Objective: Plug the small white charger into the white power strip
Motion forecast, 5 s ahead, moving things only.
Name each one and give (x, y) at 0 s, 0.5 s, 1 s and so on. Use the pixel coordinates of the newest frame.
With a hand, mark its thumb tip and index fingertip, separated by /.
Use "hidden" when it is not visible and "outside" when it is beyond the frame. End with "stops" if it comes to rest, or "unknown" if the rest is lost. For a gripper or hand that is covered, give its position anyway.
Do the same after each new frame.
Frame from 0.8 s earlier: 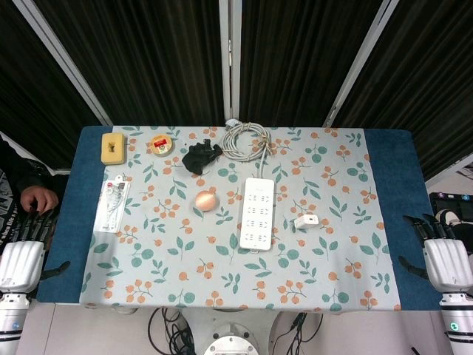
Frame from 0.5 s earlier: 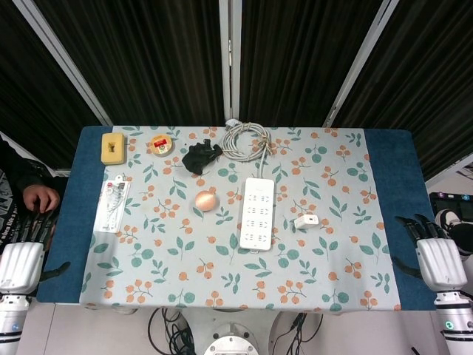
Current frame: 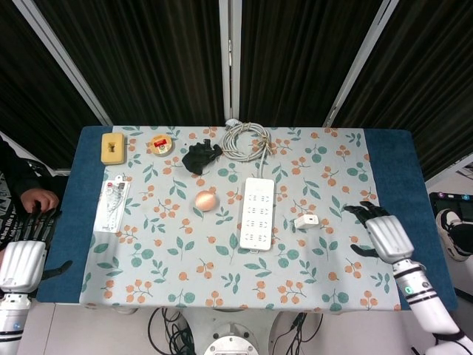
small white charger: (306, 221) (306, 221) (306, 221) (299, 205) (284, 195) (268, 193) stops
right robot hand: (351, 246)/(344, 208) (315, 232)/(306, 209) (310, 226)/(305, 212) (302, 210)/(298, 197) (286, 200)/(282, 186) (270, 199)/(265, 185) (270, 198)/(265, 185) (270, 199)/(265, 186) stops
human hand: (30, 212)/(44, 211) (32, 212)/(45, 210) (35, 210)/(47, 209) (34, 210)/(44, 209) (36, 210)/(45, 209) (41, 209)/(49, 209) (45, 208)/(54, 209) stops

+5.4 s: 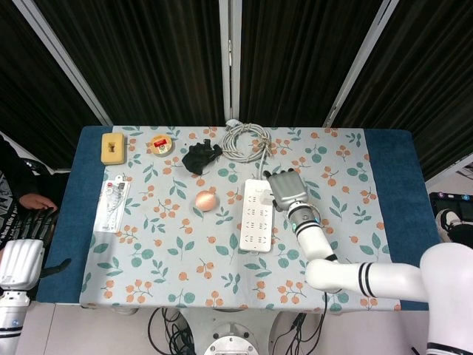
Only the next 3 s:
right robot hand: (273, 201)/(265, 173) (261, 192)/(261, 187) (253, 186)/(253, 181) (246, 189)/(247, 183) (243, 189)/(244, 183) (240, 190)/(242, 184) (244, 186)/(245, 180)
human hand: (44, 209)/(56, 209) (42, 210)/(56, 208) (37, 213)/(53, 210) (30, 216)/(47, 212) stops

